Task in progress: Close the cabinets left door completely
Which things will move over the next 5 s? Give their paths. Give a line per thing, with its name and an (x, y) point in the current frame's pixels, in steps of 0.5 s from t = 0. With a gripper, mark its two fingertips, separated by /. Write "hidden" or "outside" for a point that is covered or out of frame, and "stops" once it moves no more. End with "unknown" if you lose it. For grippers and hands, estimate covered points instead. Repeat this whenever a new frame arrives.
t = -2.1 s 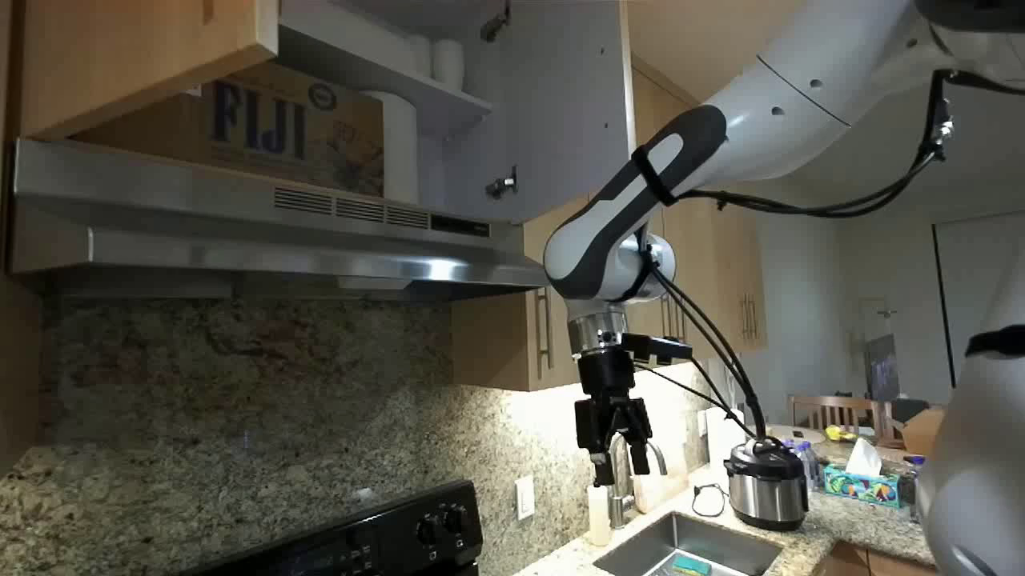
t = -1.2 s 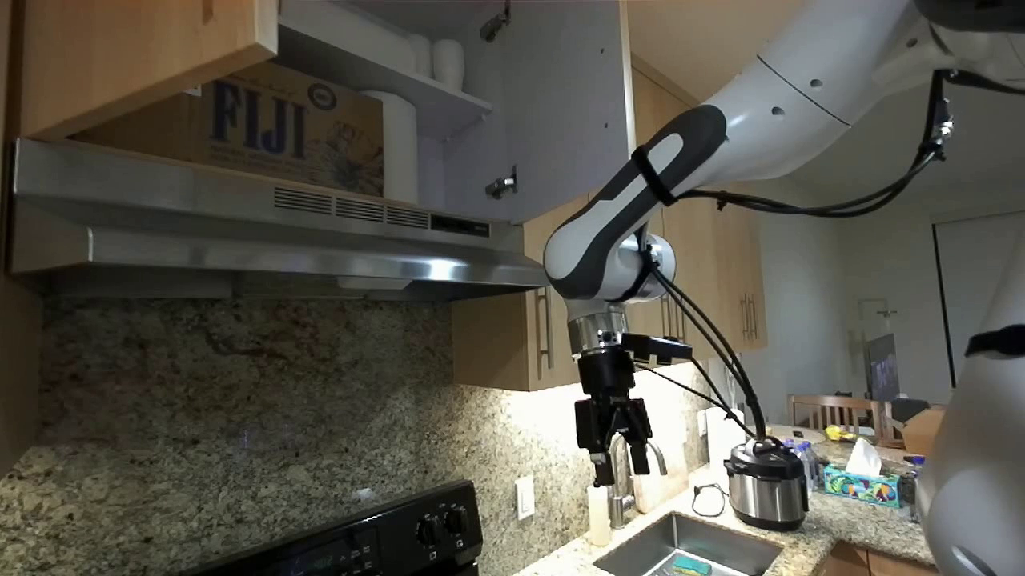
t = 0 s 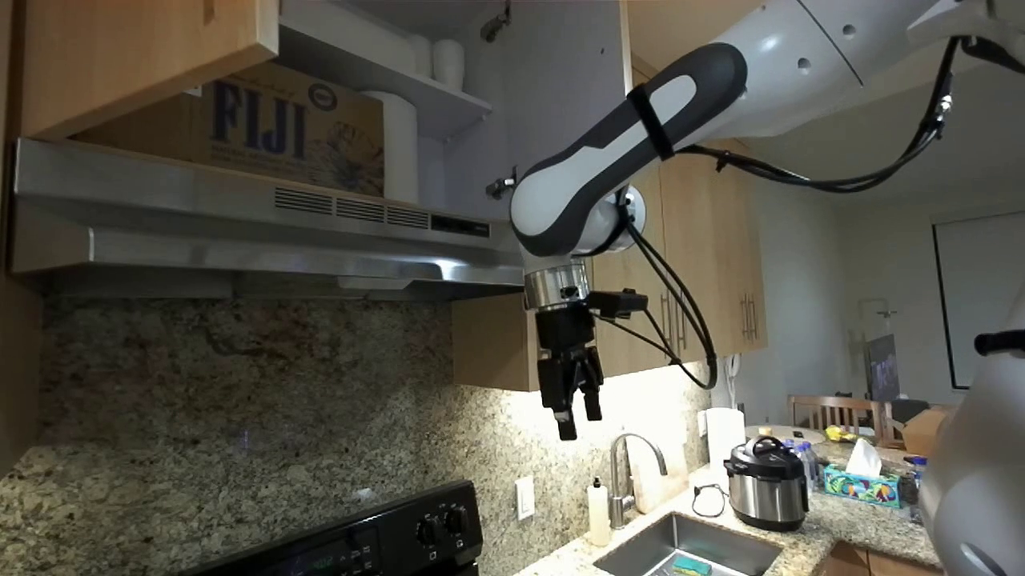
gripper: (595, 420)/(571, 439) (595, 381)/(577, 403) (597, 336)/(576, 357) (612, 292)/(587, 315) (643, 253)/(614, 274) (667, 196)/(624, 212) (697, 128)/(643, 142) (699, 108)/(644, 120) (691, 127)/(637, 139) (661, 159)/(615, 165) (659, 148)/(616, 151)

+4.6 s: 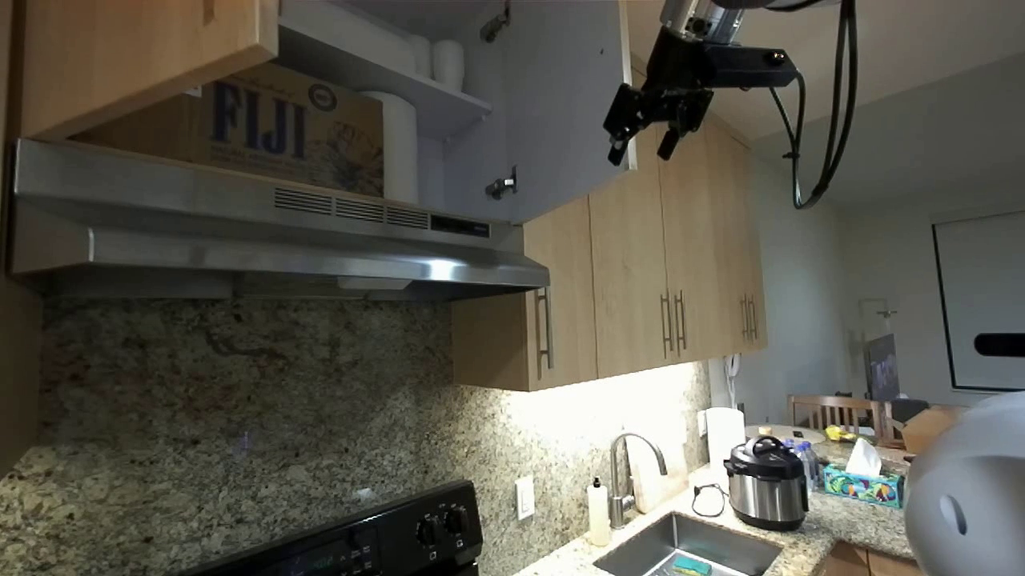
wooden cabinet door: (572, 98) (572, 98) (565, 97) (557, 96) (533, 95) (500, 97) (484, 98) (476, 99) (469, 101) (460, 102) (453, 102)
gripper: (661, 157)/(615, 162) (656, 147)/(614, 150) (628, 148)/(592, 146) (602, 144)/(569, 141) (557, 133)/(525, 132) (496, 135)/(465, 136) (483, 84)/(451, 83) (554, 77)/(514, 74) (575, 144)/(537, 143) (569, 269)/(531, 267) (599, 379)/(554, 382)

